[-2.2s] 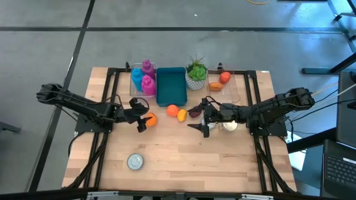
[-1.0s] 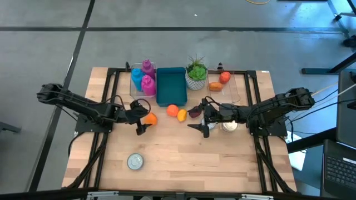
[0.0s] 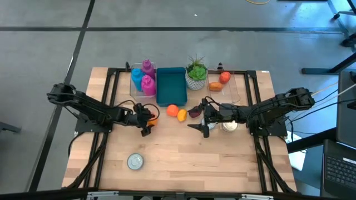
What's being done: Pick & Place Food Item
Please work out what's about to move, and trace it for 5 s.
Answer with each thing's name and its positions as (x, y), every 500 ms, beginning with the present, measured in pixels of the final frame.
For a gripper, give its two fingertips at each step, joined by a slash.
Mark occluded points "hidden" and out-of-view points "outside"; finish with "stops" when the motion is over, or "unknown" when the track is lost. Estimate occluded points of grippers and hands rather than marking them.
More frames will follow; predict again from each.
orange: (151, 120) (152, 119) (153, 118) (155, 110) (159, 107) (166, 107) (170, 108) stops
robot's left gripper: (150, 113)/(155, 125) (151, 114)/(154, 124) (154, 112)/(156, 122) (157, 104)/(158, 116) (161, 101)/(162, 113) (170, 101)/(170, 113) (172, 101)/(172, 112) (171, 102)/(172, 113) (171, 101)/(171, 112) (171, 101)/(171, 113) (173, 101)/(174, 114)
robot's right gripper: (187, 125)/(188, 112) (187, 125)/(188, 112) (187, 125)/(188, 112) (187, 124)/(188, 112) (184, 117)/(185, 106) (183, 112)/(185, 103) (180, 113)/(181, 104) (169, 113)/(171, 104) (167, 111)/(168, 102) stops

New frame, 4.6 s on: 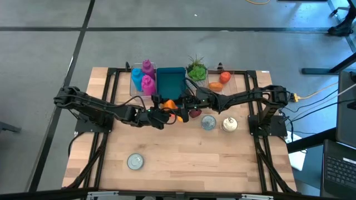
orange: (169, 107) (170, 107) (179, 105) (191, 100) (205, 93) (220, 85) (226, 85) (225, 88) (226, 90) (227, 92) (228, 94)
robot's left gripper: (171, 101)/(172, 113) (174, 101)/(174, 116) (167, 107)/(169, 124) (162, 114)/(163, 134) (159, 114)/(160, 132) stops
robot's right gripper: (167, 112)/(168, 104) (168, 111)/(168, 103) (173, 111)/(175, 101) (195, 104)/(200, 94) (214, 98)/(220, 89) (220, 89)/(228, 82) (223, 87)/(231, 82) (221, 92)/(228, 86) (221, 91)/(228, 85) (221, 92)/(229, 84) (216, 89)/(225, 81)

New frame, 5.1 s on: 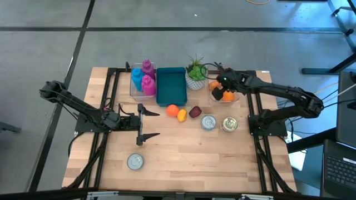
robot's left gripper: (160, 117)/(159, 134) (159, 114)/(159, 132) (147, 107)/(148, 125) (148, 109)/(149, 126) (153, 109)/(155, 127) (157, 117)/(158, 135) (158, 120)/(158, 137) (169, 117)/(168, 134) (174, 116)/(171, 132) (170, 113)/(167, 129) (163, 105)/(163, 120)
robot's right gripper: (214, 88)/(223, 80) (210, 86)/(217, 77) (207, 100)/(210, 88) (208, 131)/(203, 116) (205, 135)/(200, 119) (206, 136)/(199, 122) (195, 134)/(194, 120) (191, 125)/(192, 110) (192, 123)/(193, 109) stops

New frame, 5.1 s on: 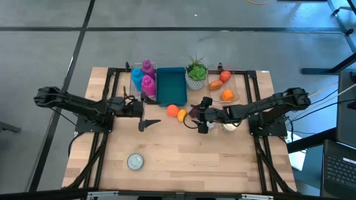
dark red onion: (195, 112) hidden hidden hidden hidden hidden hidden (202, 87) (210, 85) (212, 90) (215, 86)
robot's left gripper: (162, 104)/(161, 120) (161, 109)/(159, 125) (159, 112)/(154, 129) (159, 113)/(154, 129) (160, 118)/(154, 134) (160, 117)/(154, 133) (160, 113)/(156, 130) (159, 108)/(156, 125) (159, 108)/(156, 125) (158, 104)/(155, 120) (163, 103)/(162, 119)
robot's right gripper: (192, 120)/(194, 107) (195, 117)/(195, 105) (198, 117)/(194, 105) (198, 114)/(194, 103) (196, 114)/(193, 105) (197, 113)/(195, 106) (193, 108)/(192, 101) (205, 89)/(207, 81) (209, 90)/(211, 82) (211, 96)/(212, 88) (213, 91)/(215, 83)

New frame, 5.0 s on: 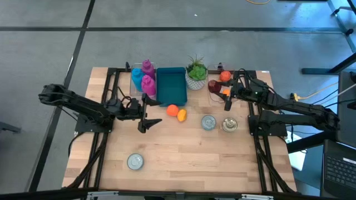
dark red onion: (215, 86) (219, 81) (220, 73) (215, 75) (215, 75) (214, 76) stops
robot's left gripper: (163, 103)/(162, 119) (166, 104)/(166, 121) (166, 104)/(166, 121) (166, 104)/(166, 121) (166, 104)/(166, 121) (166, 104)/(166, 121) (166, 105)/(167, 121) (166, 103)/(166, 120) (161, 99)/(162, 116) (159, 99)/(161, 115) (159, 96)/(161, 111)
robot's right gripper: (213, 91)/(215, 83) (216, 84)/(219, 78) (217, 76)/(221, 71) (212, 77)/(216, 73) (213, 77)/(217, 72) (213, 79)/(217, 74) (211, 80)/(218, 73) (211, 73)/(218, 66) (216, 77)/(220, 67) (217, 99)/(216, 88) (207, 96)/(209, 86)

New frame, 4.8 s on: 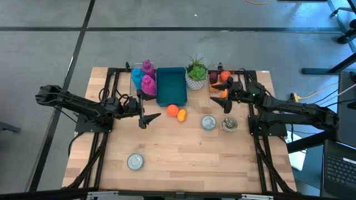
robot's left gripper: (159, 97)/(161, 113) (159, 96)/(161, 112) (159, 98)/(162, 114) (160, 99)/(162, 114) (160, 98)/(162, 114) (159, 97)/(161, 112) (156, 97)/(157, 113) (157, 108)/(158, 124) (155, 122)/(155, 137) (157, 121)/(158, 136) (158, 114)/(161, 129)
robot's right gripper: (210, 97)/(211, 87) (207, 96)/(209, 86) (207, 96)/(209, 86) (207, 95)/(209, 85) (207, 95)/(209, 85) (207, 96)/(209, 86) (207, 100)/(208, 89) (207, 103)/(207, 92) (207, 112)/(205, 101) (203, 132)/(202, 120) (203, 136)/(204, 124)

